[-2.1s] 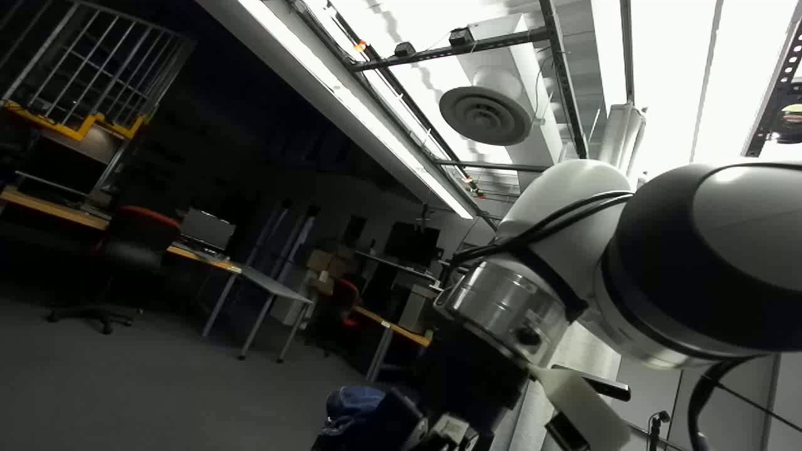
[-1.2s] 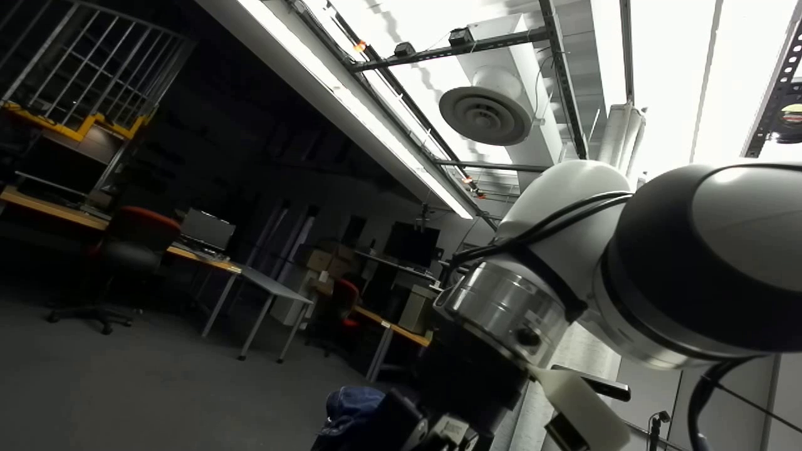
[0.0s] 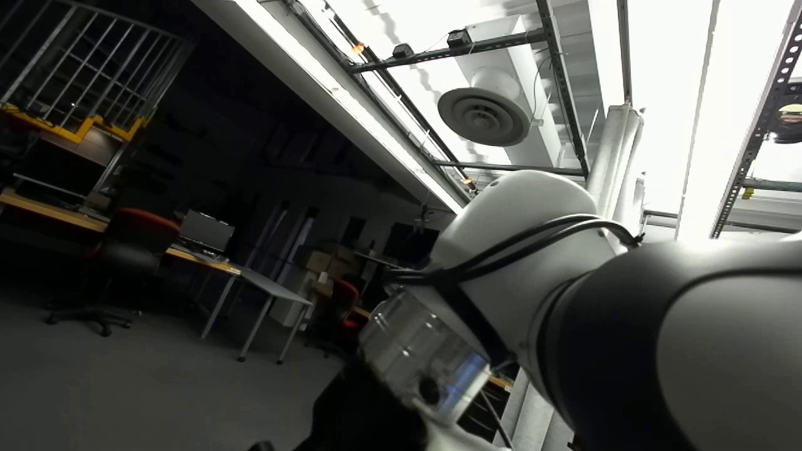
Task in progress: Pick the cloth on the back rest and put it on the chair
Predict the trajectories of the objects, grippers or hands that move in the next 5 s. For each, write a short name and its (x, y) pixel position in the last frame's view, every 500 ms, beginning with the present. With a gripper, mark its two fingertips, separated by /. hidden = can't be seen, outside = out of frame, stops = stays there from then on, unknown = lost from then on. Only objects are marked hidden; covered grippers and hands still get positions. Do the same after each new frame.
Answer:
robot gripper: outside outside outside outside outside (318, 404)/(370, 415) (351, 396)/(400, 411) (360, 404)/(408, 420) (365, 420)/(412, 436) (369, 431)/(415, 446) (370, 433)/(405, 444)

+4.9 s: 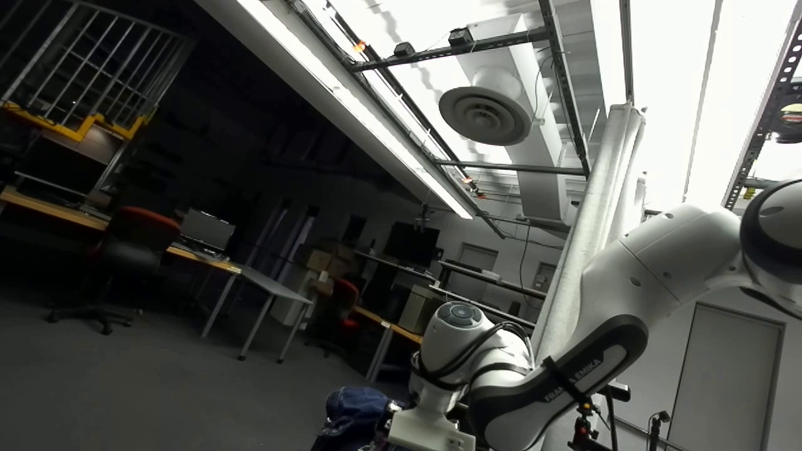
blue denim jacket: (380, 436) (380, 436) (374, 434) (354, 415) (332, 394) (296, 355) (288, 315) (293, 315) (290, 362) (286, 409) hidden
robot gripper: (367, 432)/(410, 446) (377, 435)/(392, 440) (375, 414)/(382, 417) (365, 357)/(371, 360) (354, 295)/(360, 298) (348, 217)/(354, 220) (366, 147)/(372, 150) (372, 149)/(378, 153) (353, 231)/(360, 234) (335, 312)/(341, 315) (339, 346)/(354, 347)

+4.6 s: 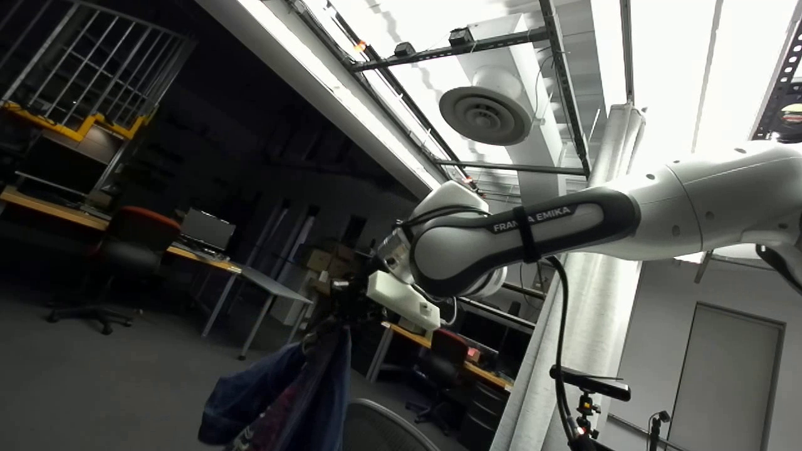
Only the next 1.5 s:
robot gripper: (331, 328)/(337, 331) (341, 351)/(358, 351) (351, 373)/(380, 372) (361, 395)/(400, 391)

